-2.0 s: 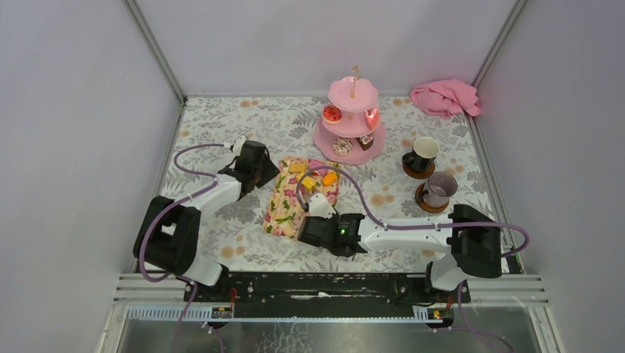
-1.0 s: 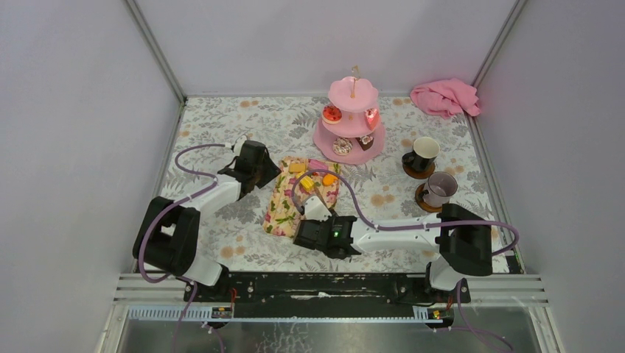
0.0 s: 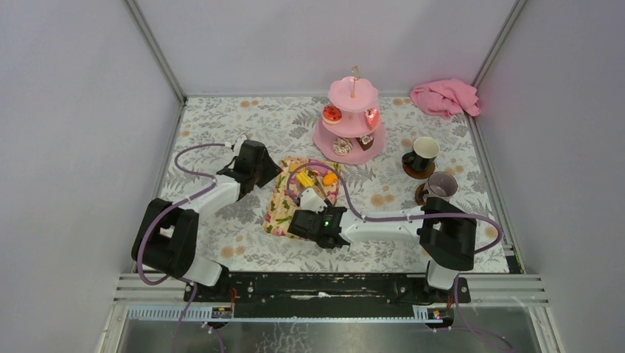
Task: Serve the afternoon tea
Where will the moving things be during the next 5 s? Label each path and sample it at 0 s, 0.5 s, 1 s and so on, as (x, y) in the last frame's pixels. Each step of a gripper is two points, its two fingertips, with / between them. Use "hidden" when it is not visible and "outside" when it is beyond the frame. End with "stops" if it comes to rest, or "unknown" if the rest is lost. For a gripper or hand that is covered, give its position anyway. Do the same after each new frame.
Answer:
yellow cake slice: (305, 180) (306, 180) (307, 179) (311, 172) (320, 152) (329, 134) (336, 121) hidden hidden hidden hidden
right gripper: (301, 183)/(311, 178) (302, 182)/(311, 177) (303, 181)/(312, 176) (307, 174)/(315, 169) (315, 154)/(325, 150) (324, 136)/(334, 132) (333, 123)/(342, 120) (338, 121)/(347, 119) stops

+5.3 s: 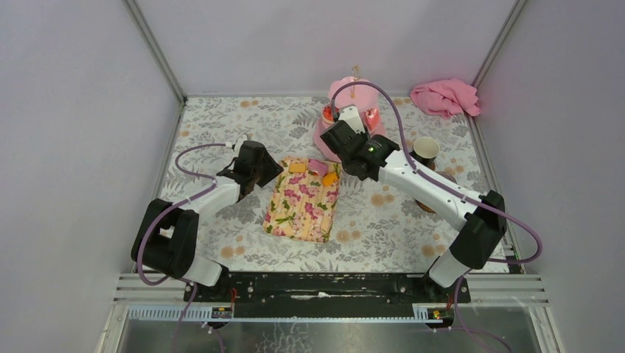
left gripper: (283, 168)/(277, 176) (283, 168)/(277, 176) (283, 167)/(277, 175) (285, 164)/(279, 172) (286, 162)/(280, 170) (289, 156)/(283, 164) (305, 147)/(300, 154) (318, 140)/(313, 147) (321, 137)/(316, 144) (320, 139)/(315, 146) (319, 143)/(314, 150)
right gripper: (341, 122)/(351, 120) (341, 122)/(351, 120) (345, 123)/(355, 121) (345, 127)/(356, 125) (346, 133)/(356, 131) (345, 142)/(354, 139) (341, 149)/(349, 146) stops

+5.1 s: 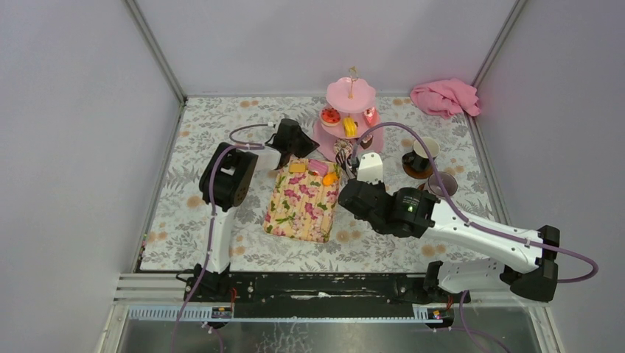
yellow cake slice: (350, 127) (353, 126) (353, 126) (353, 126) (353, 126) (353, 126) (354, 126) (355, 126) (362, 124) (367, 123) (368, 123)
red fruit tart: (330, 116) (332, 118) (332, 119) (332, 119) (332, 118) (332, 118) (332, 118) (333, 121) (340, 125) (345, 127) (347, 127)
white iced donut: (343, 147) (346, 147) (347, 148) (346, 148) (346, 148) (346, 148) (346, 148) (349, 148) (358, 147) (363, 147) (364, 147)
left gripper: (319, 144)/(313, 151) (327, 148)/(321, 155) (326, 147)/(320, 154) (320, 141)/(314, 148) (316, 131)/(311, 138) (318, 128)/(313, 136) (319, 130)/(313, 137) (320, 136)/(314, 143) (325, 144)/(319, 151) stops

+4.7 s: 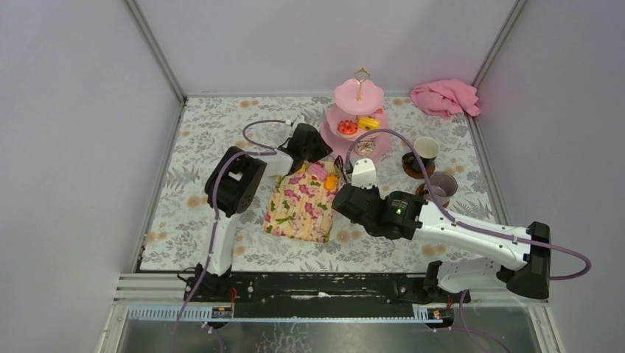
left gripper: (333, 149)/(326, 156) (325, 142)/(319, 149) (323, 136)/(318, 144) (325, 133)/(319, 141) (325, 135)/(320, 143) (325, 141)/(319, 149) (328, 147)/(322, 154) (330, 148)/(324, 155) (329, 145)/(324, 152) (326, 141)/(321, 148) (323, 137)/(318, 145)

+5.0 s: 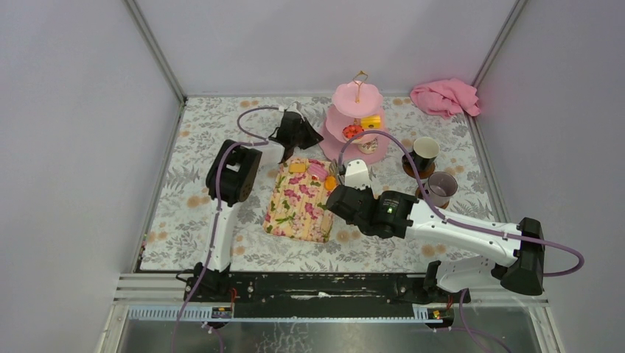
left gripper: (323, 137)/(317, 144) (322, 140)/(316, 148) (321, 144)/(315, 152) (324, 143)/(318, 150) (324, 141)/(318, 149) (318, 139)/(312, 146) (312, 136)/(306, 144) (307, 144)/(301, 152) (311, 147)/(305, 155) (313, 150)/(307, 158) (316, 153)/(310, 160)
right gripper: (331, 163)/(337, 160) (331, 163)/(337, 160) (331, 163)/(337, 160) (331, 164)/(337, 161) (330, 165)/(336, 162) (327, 168)/(334, 165) (319, 168)/(328, 164) (313, 171)/(325, 167) stops

